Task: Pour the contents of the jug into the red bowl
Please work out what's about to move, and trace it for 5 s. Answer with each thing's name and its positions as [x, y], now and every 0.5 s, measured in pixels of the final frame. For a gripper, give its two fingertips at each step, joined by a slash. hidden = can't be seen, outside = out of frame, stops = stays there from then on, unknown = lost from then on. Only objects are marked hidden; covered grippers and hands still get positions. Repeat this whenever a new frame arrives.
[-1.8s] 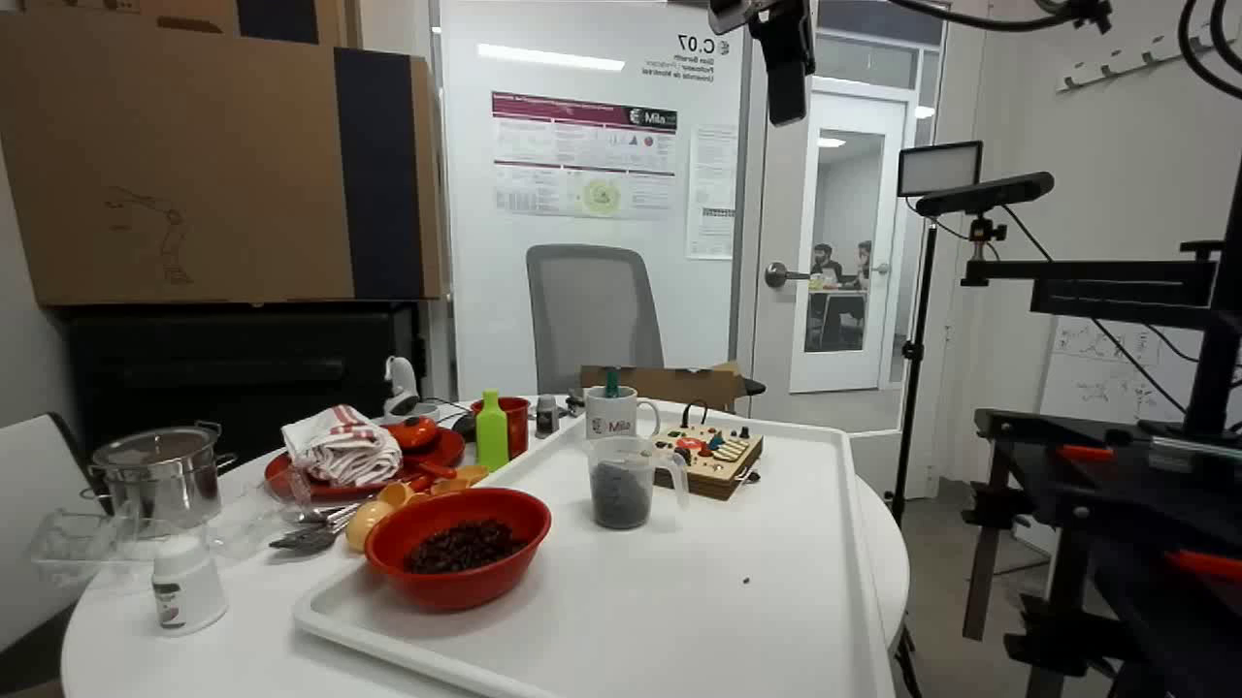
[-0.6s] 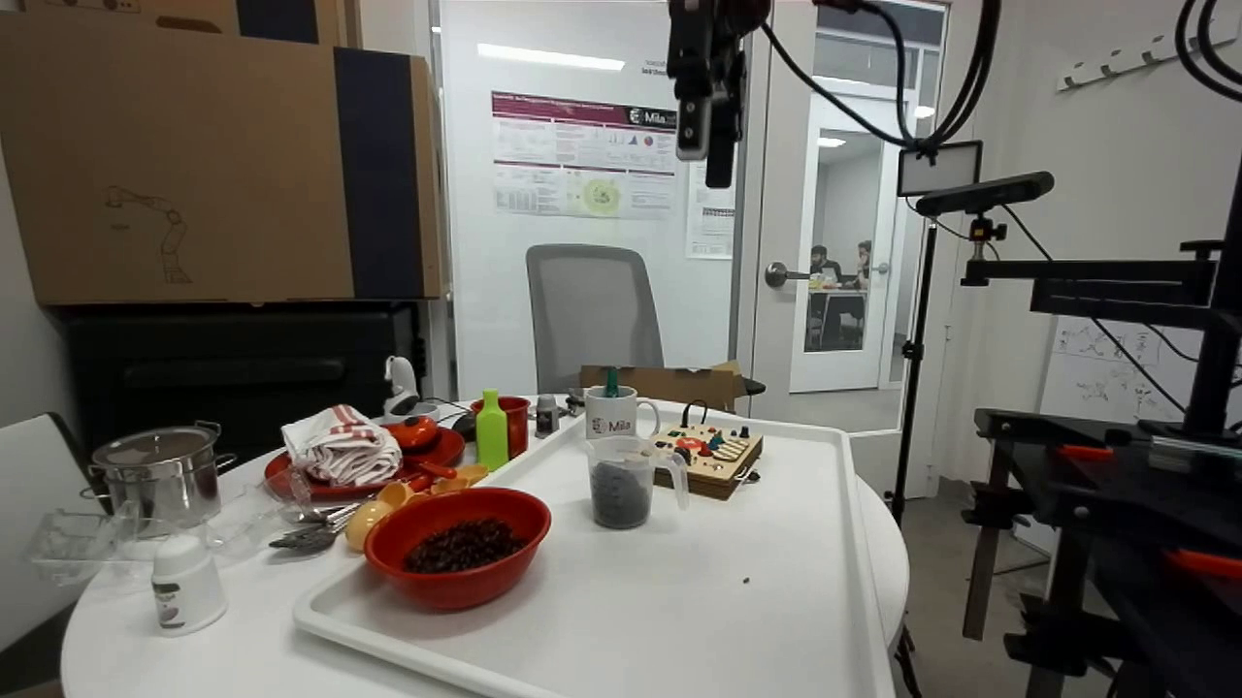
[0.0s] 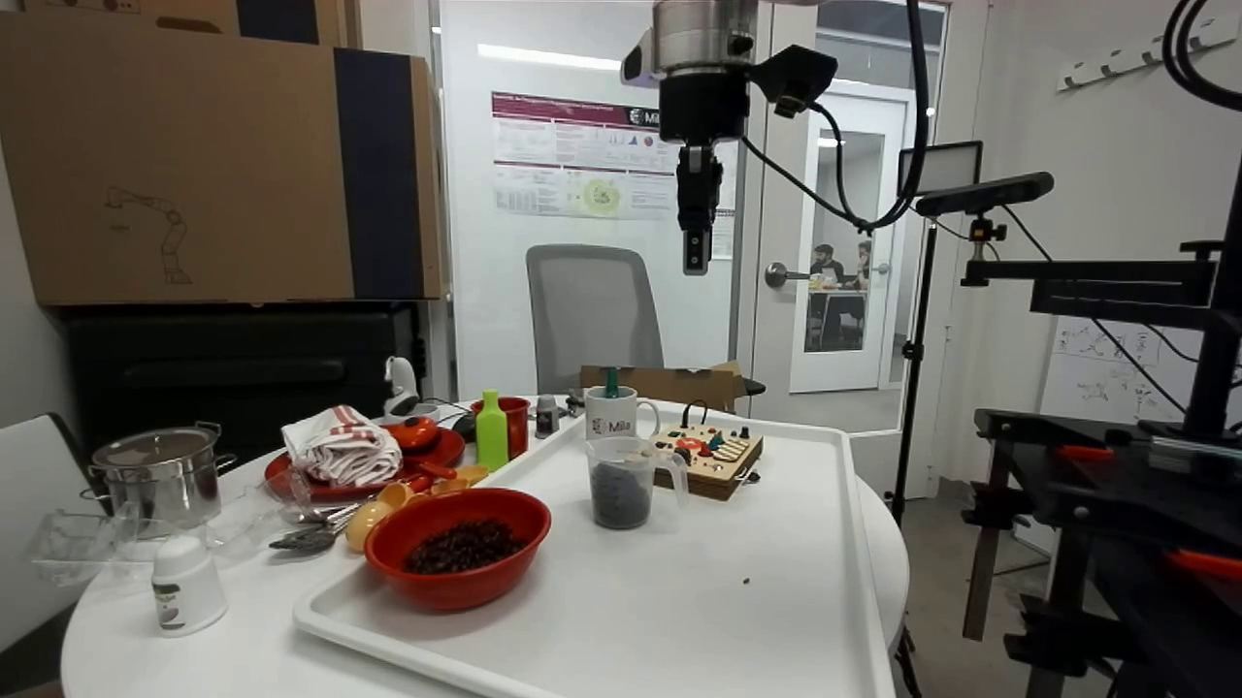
clear plastic measuring jug: [629, 481] [629, 481] [629, 481] [629, 481] [629, 481] [629, 481] [629, 481] [629, 480] [627, 478] [610, 404] [602, 366]
gripper: [698, 261]/[692, 276] [711, 290]/[706, 316] [688, 371]/[681, 402] [679, 431]/[676, 465] [665, 431]/[657, 464] [670, 436]/[662, 470] [673, 445]/[666, 479] [671, 459]/[666, 478] [670, 464]/[668, 474] [646, 399]/[645, 409] [637, 339]/[639, 350]

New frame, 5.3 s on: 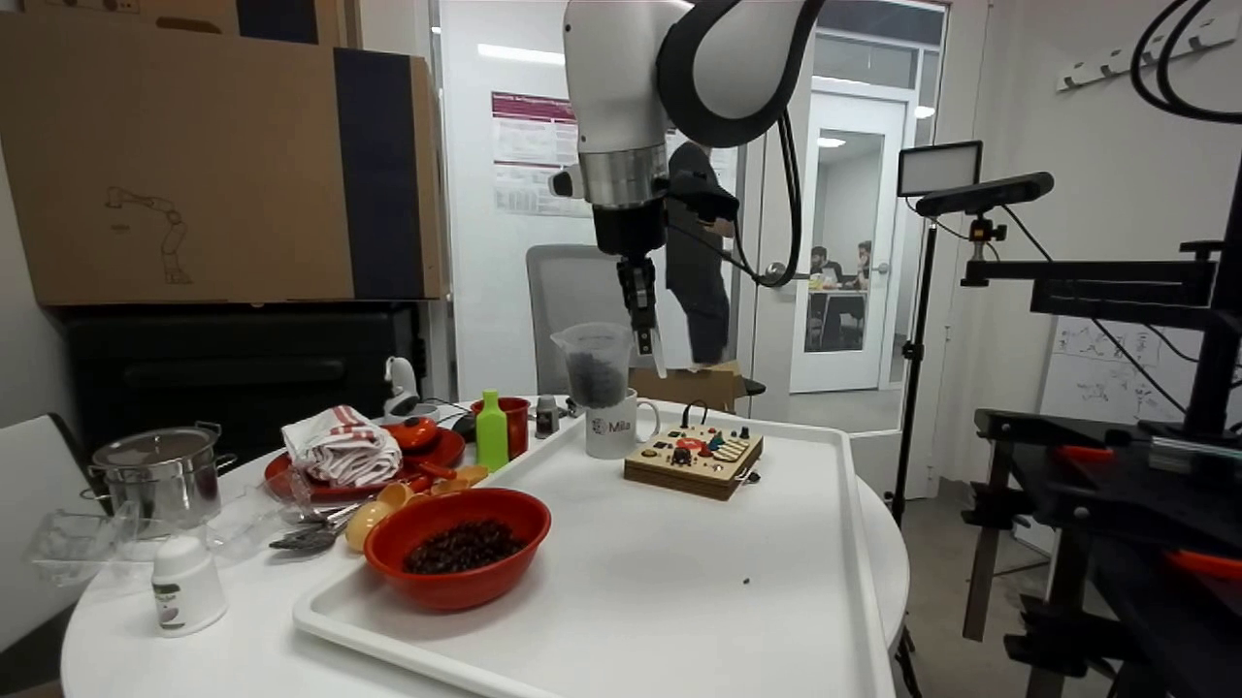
clear plastic measuring jug: [602, 363] [616, 359] [594, 364] [563, 369] [571, 357] [527, 334] [525, 346] [525, 349] [527, 347] [529, 344] hidden
gripper: [641, 344]/[643, 354] [653, 332]/[661, 342] [619, 320]/[634, 331] [577, 322]/[596, 333] [588, 305]/[606, 315] [532, 277]/[554, 287] [522, 297]/[545, 306] [516, 280]/[539, 287] [491, 261]/[517, 268] [513, 287]/[538, 293] [515, 296]/[541, 302]

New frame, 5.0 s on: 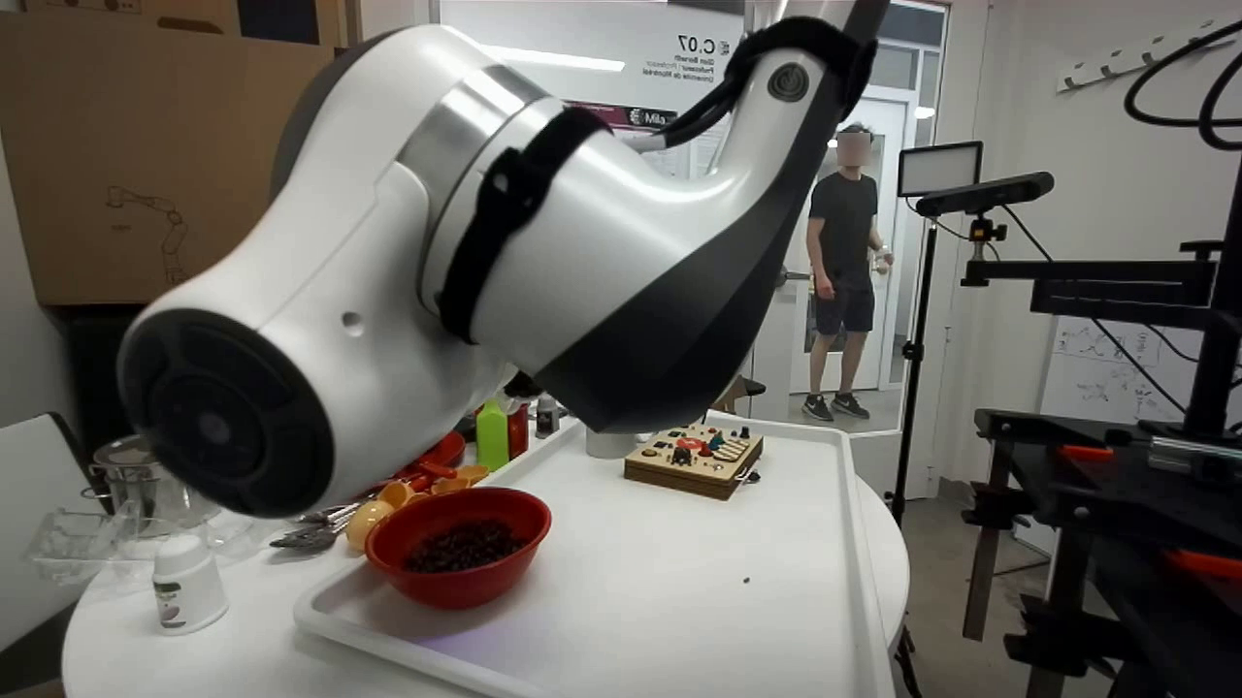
gripper: [515, 296]/[541, 302] [477, 270]/[505, 277] [480, 273]/[508, 279] [479, 268]/[506, 275] [474, 251]/[502, 259] [476, 244]/[504, 253] [481, 231]/[509, 241] [472, 214]/[500, 225] [477, 197]/[505, 208] [475, 187]/[504, 200] [478, 162]/[506, 178]

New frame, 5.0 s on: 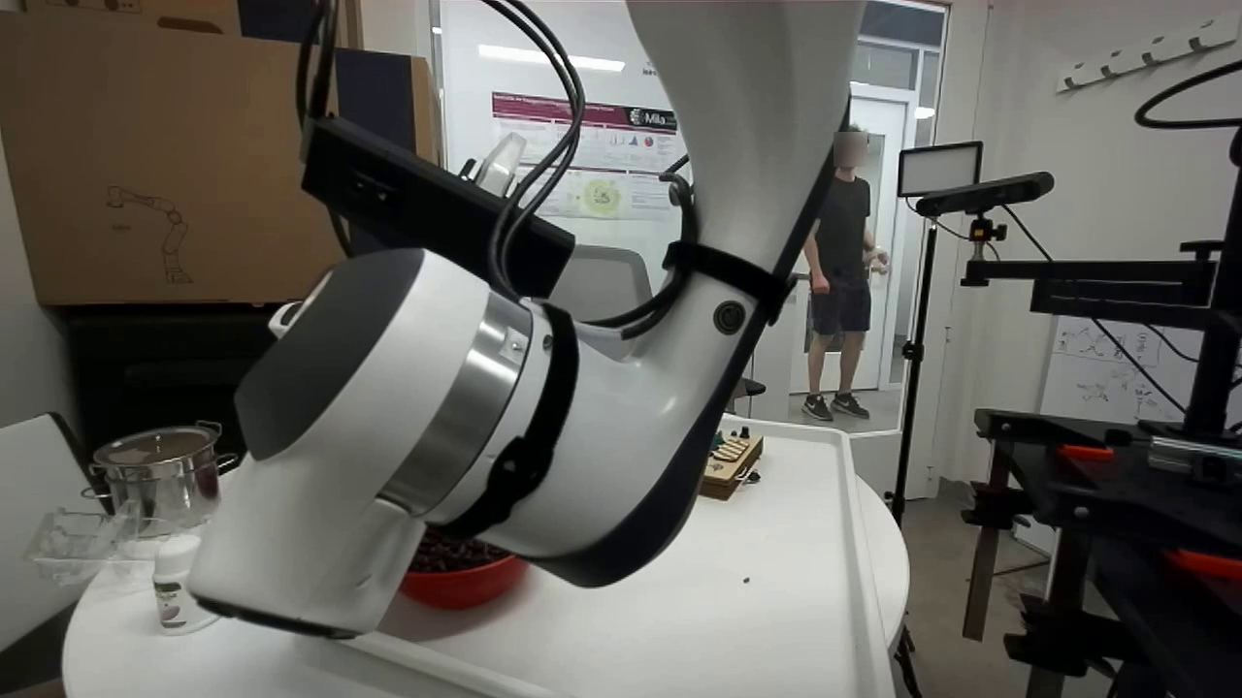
clear plastic measuring jug: [464, 264] [462, 301] [468, 273] [458, 247] [460, 239] [458, 258] hidden hidden hidden [520, 335] [519, 337]
gripper: [478, 162]/[506, 178] [461, 214]/[489, 227] [479, 177]/[505, 194] [478, 139]/[504, 160] [489, 135]/[514, 157] [479, 165]/[506, 180] [457, 204]/[486, 212] [429, 220]/[454, 229] [457, 207]/[478, 217] [514, 278]/[534, 287] [524, 291]/[543, 299]

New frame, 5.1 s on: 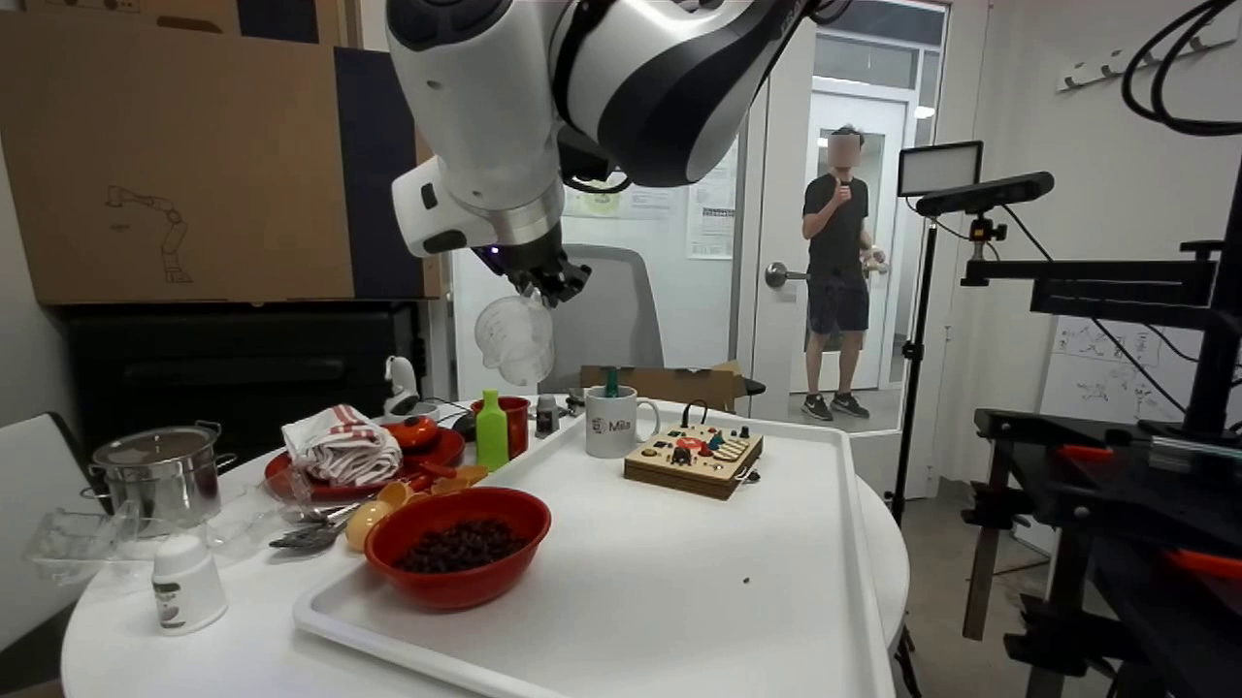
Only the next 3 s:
clear plastic measuring jug: [518, 337] [563, 416] [602, 429] [597, 474] [592, 482] [587, 480] [582, 479]
gripper: [525, 293]/[545, 301] [576, 371]/[594, 378] [622, 390]/[634, 399] [636, 436]/[641, 447] [626, 449]/[626, 460] [613, 438]/[613, 465] [597, 350]/[606, 388]

